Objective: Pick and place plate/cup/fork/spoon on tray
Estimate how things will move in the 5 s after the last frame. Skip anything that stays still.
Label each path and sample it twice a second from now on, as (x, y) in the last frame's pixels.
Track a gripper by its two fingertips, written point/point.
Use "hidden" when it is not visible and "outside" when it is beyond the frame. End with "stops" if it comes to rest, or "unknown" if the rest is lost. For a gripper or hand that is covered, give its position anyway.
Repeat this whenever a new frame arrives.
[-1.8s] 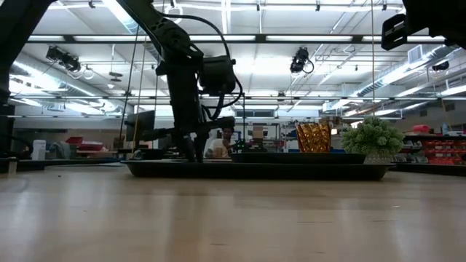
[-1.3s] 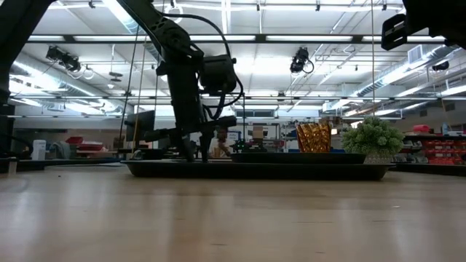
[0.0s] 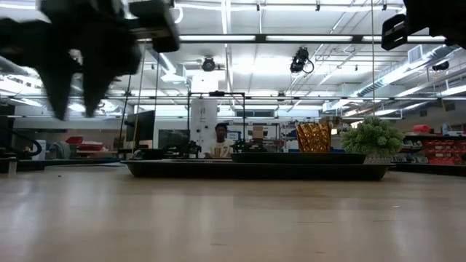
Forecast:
robot's left gripper: (63, 119)/(87, 116) outside outside outside outside outside outside outside outside outside outside
robot's right gripper: outside outside/(408, 1) outside/(408, 3) outside outside outside outside outside stops

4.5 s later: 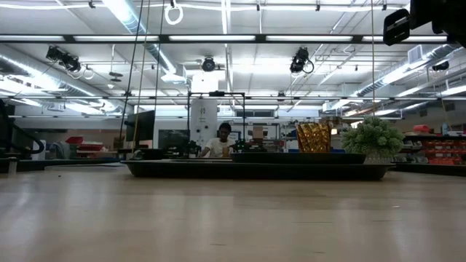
spoon with wooden handle: hidden (14, 165) (43, 154) (70, 142) (70, 177) (68, 175) (63, 164) (57, 153) (83, 146) (155, 143) (176, 156)
robot's left gripper: outside outside outside (84, 132)/(84, 131) (51, 161)/(74, 162) (41, 182)/(82, 184) (48, 189)/(61, 191) (30, 170)/(40, 171) (104, 145)/(111, 145) (160, 145)/(165, 145) (173, 164)/(177, 163)

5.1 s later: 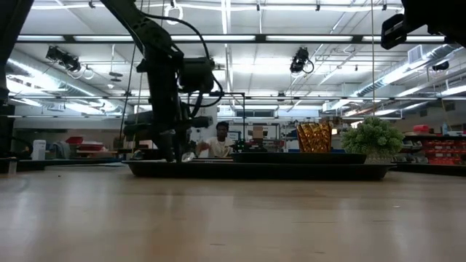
robot's left gripper: (174, 166)/(178, 165) (171, 167)/(183, 166) (202, 135)/(211, 133) (228, 102)/(233, 98) (202, 66)/(202, 60) (164, 64)/(160, 56) (142, 48)/(136, 37) (122, 42)/(111, 29) (118, 39)/(109, 27) stops
robot's right gripper: outside outside (378, 18)/(373, 23) (367, 53)/(364, 57) (364, 53)/(362, 57) (359, 65)/(358, 68) (358, 73)/(356, 77) (356, 79)/(356, 83) stops

